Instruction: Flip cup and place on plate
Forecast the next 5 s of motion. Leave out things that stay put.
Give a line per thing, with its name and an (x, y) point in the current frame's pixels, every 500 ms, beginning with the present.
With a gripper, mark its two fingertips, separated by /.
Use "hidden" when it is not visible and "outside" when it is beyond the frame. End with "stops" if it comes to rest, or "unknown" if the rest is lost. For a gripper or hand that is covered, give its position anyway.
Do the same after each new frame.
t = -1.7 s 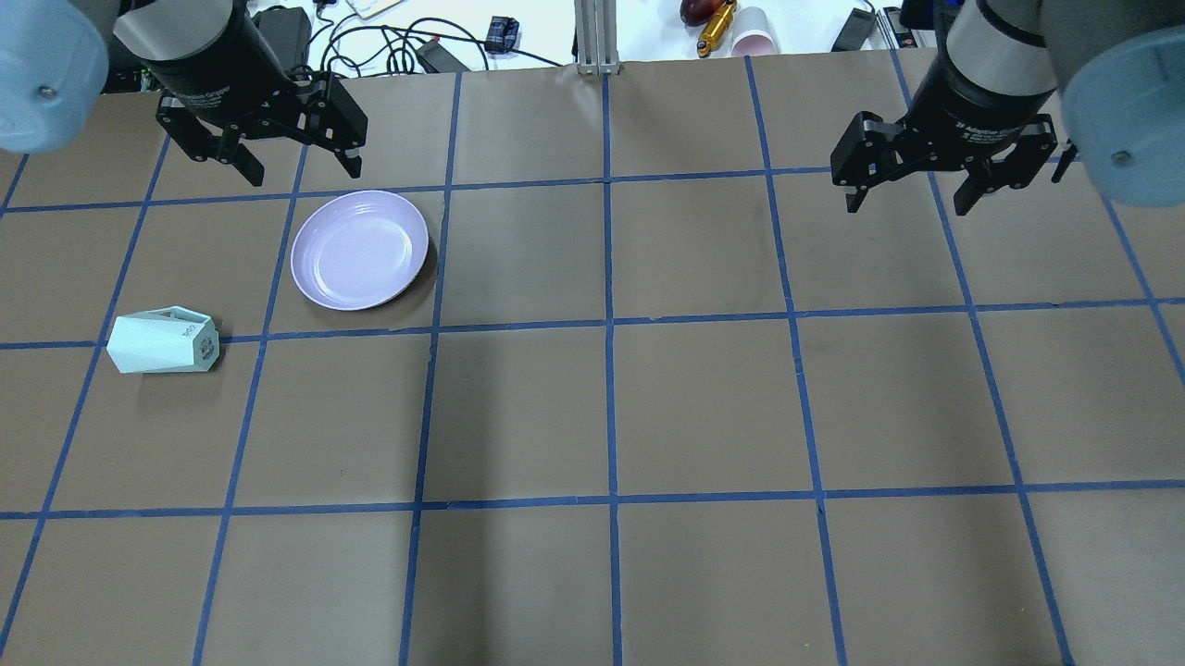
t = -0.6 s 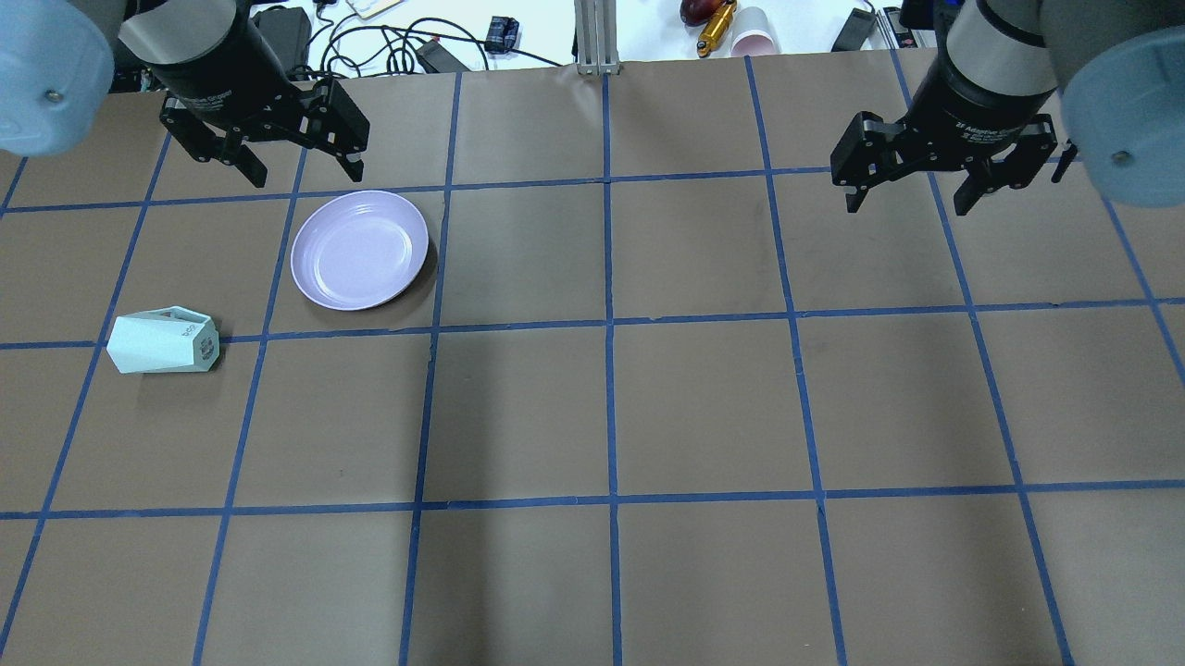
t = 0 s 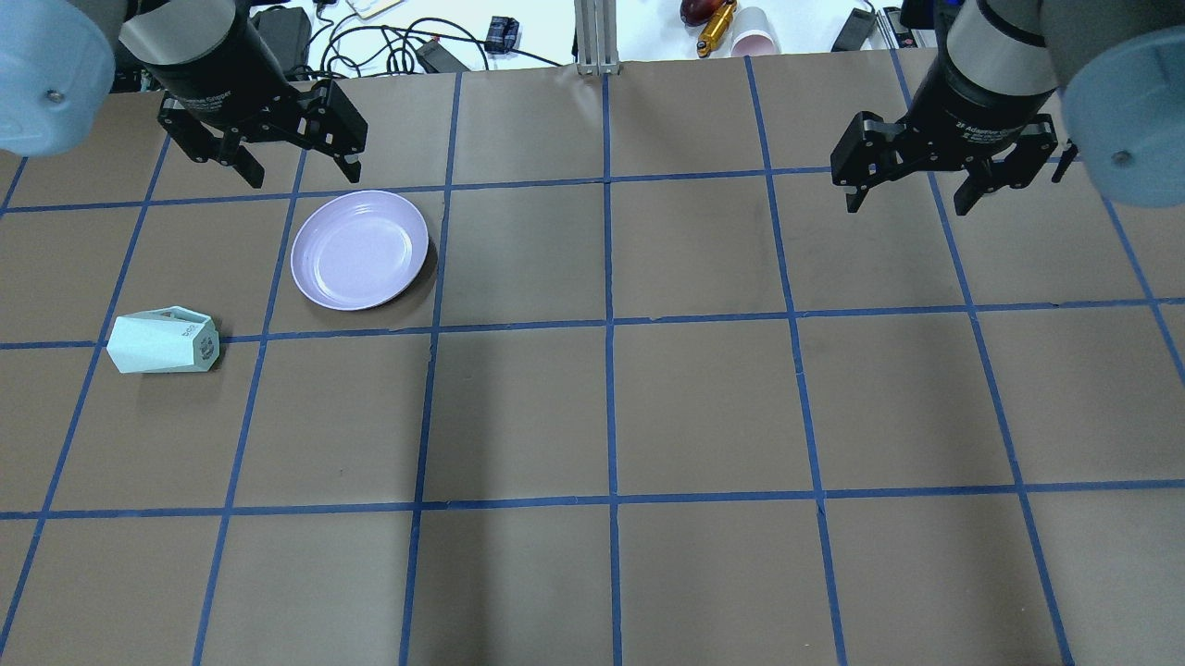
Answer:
left gripper: (257, 187)/(355, 179) (257, 187)/(354, 179) (257, 187)/(354, 179) (257, 187)/(354, 179) (257, 187)/(354, 179) (181, 188)/(275, 182) (88, 209)/(172, 203) (18, 253)/(79, 244) (0, 287)/(36, 271) (1, 307)/(30, 284) (6, 320)/(31, 296)

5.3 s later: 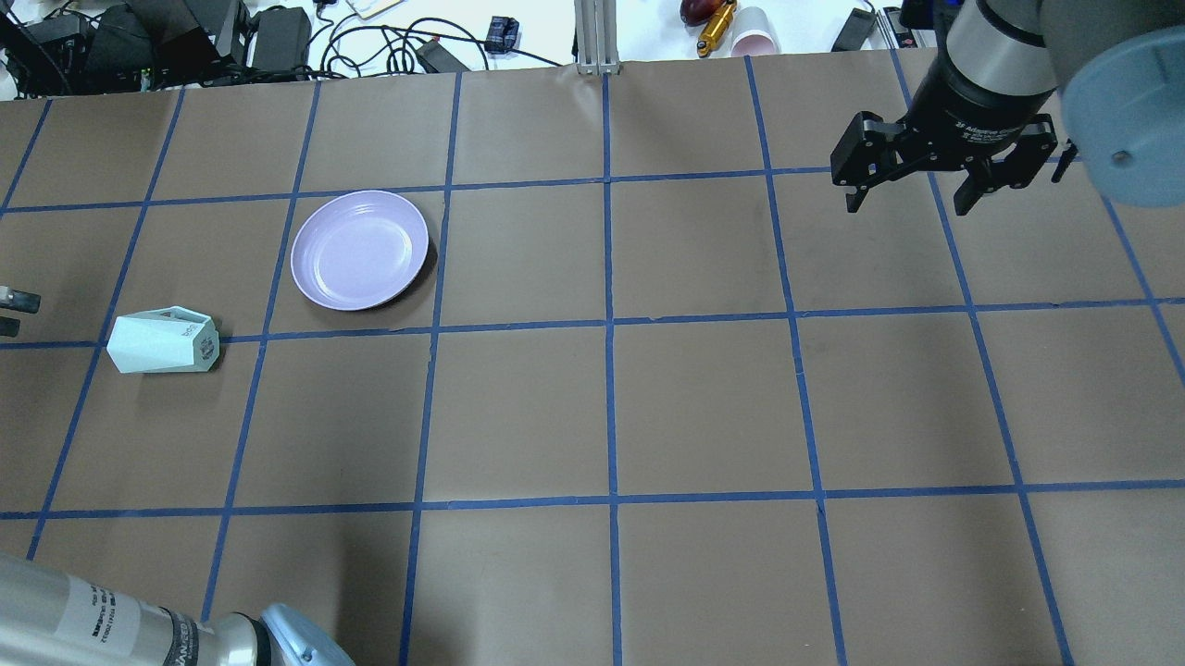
left gripper: (18, 329)/(39, 303) (53, 341)/(67, 315) (63, 346)/(76, 321) (74, 353)/(78, 331) (83, 353)/(84, 332) (93, 352)/(93, 332) (106, 347)/(106, 330) (121, 342)/(123, 322) (133, 337)/(136, 317) (140, 336)/(143, 317) (146, 334)/(150, 319)

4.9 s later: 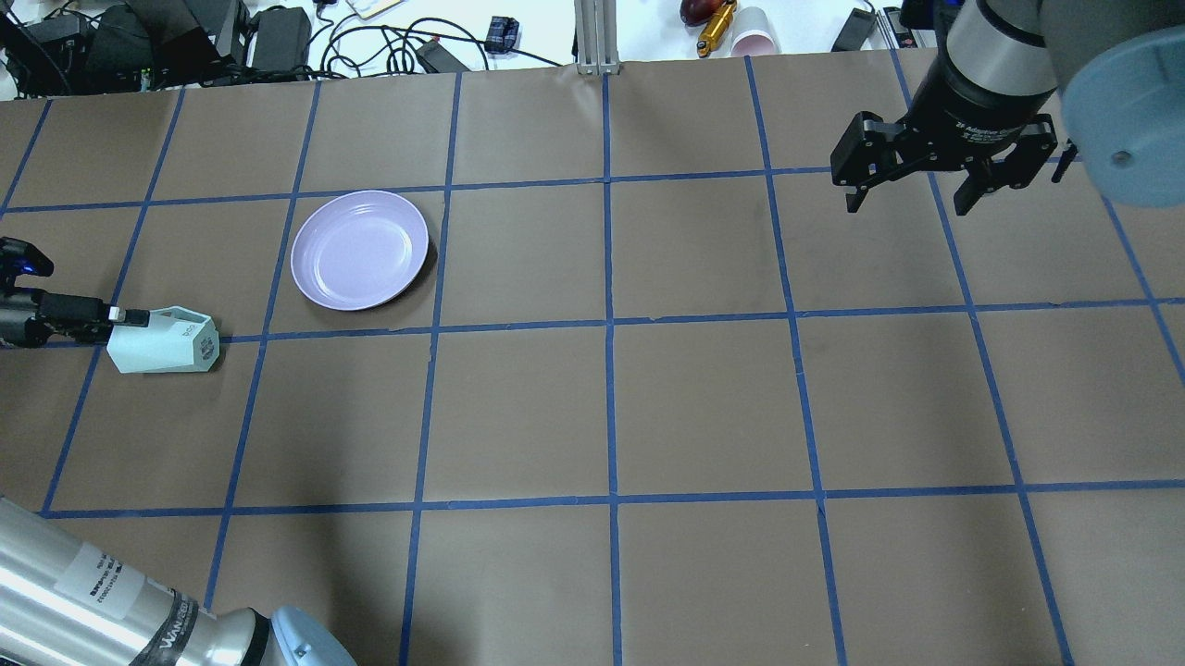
mint green faceted cup: (163, 342) (163, 340) (162, 336) (160, 329) (159, 321) (159, 313) (165, 298) (173, 280) (189, 257) (203, 241) (220, 228)
left gripper: (144, 335)/(148, 318) (151, 332)/(155, 320) (155, 328)/(159, 320) (154, 322)/(157, 315) (154, 316)/(157, 308) (155, 308)/(159, 300) (164, 292)/(169, 285) (177, 274)/(183, 267) (200, 250)/(207, 244) (218, 233)/(226, 228) (240, 221)/(248, 215)

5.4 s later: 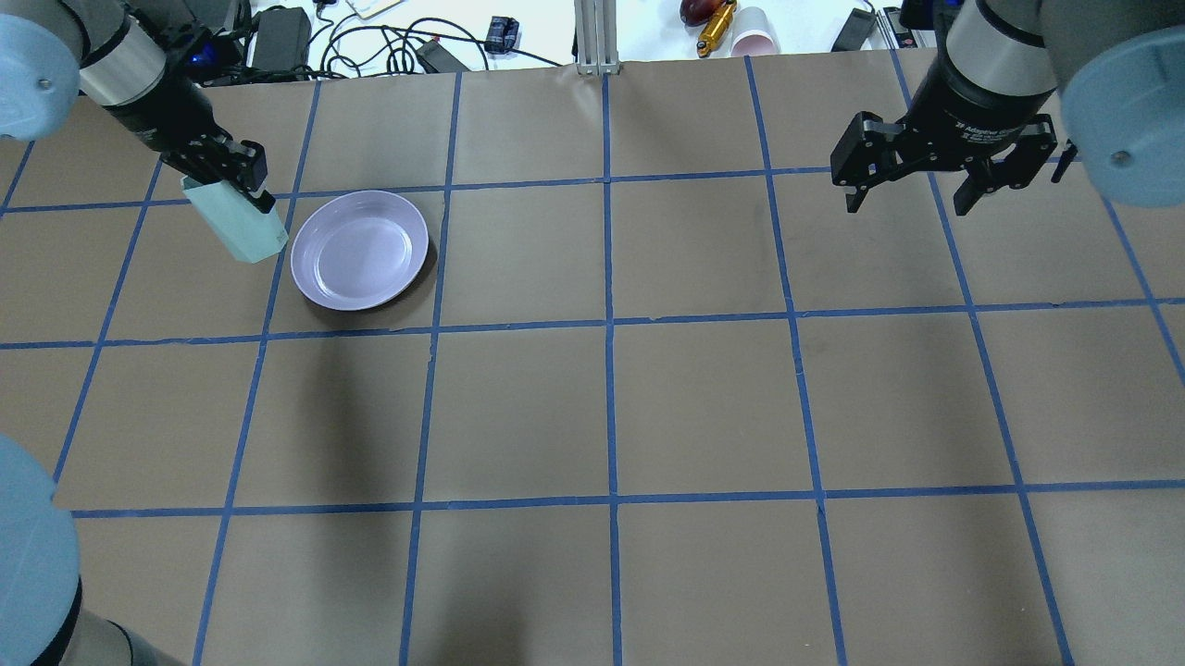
mint green faceted cup: (237, 216) (284, 205) (315, 207) (337, 229) (341, 233) (344, 238) stops
left gripper: (261, 211)/(270, 205) (309, 206)/(318, 200) (339, 211)/(348, 206) (361, 233)/(370, 228) (366, 238)/(375, 233) (371, 245)/(381, 240) (376, 252)/(387, 248) (373, 254)/(392, 256) (364, 252)/(398, 262) (350, 248)/(405, 266) (337, 244)/(404, 263)

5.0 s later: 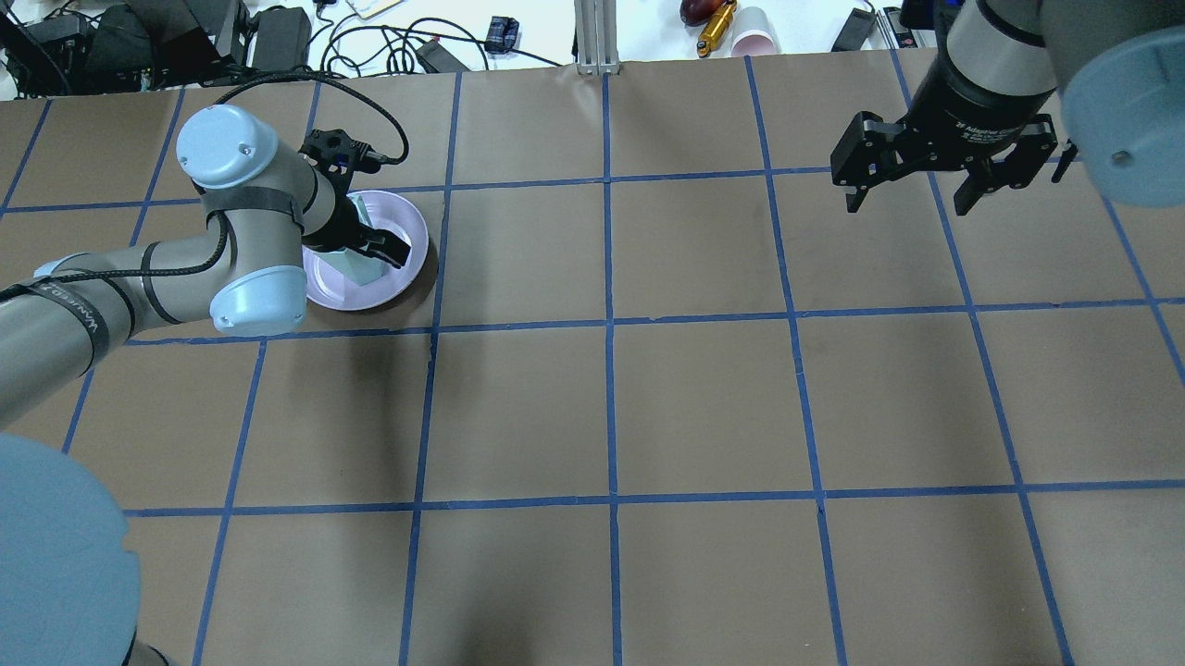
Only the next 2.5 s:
left gripper: (337, 244)/(404, 263) (322, 228)/(394, 243) (300, 212)/(378, 221) (274, 195)/(357, 199) (219, 177)/(314, 176) (244, 185)/(344, 179)

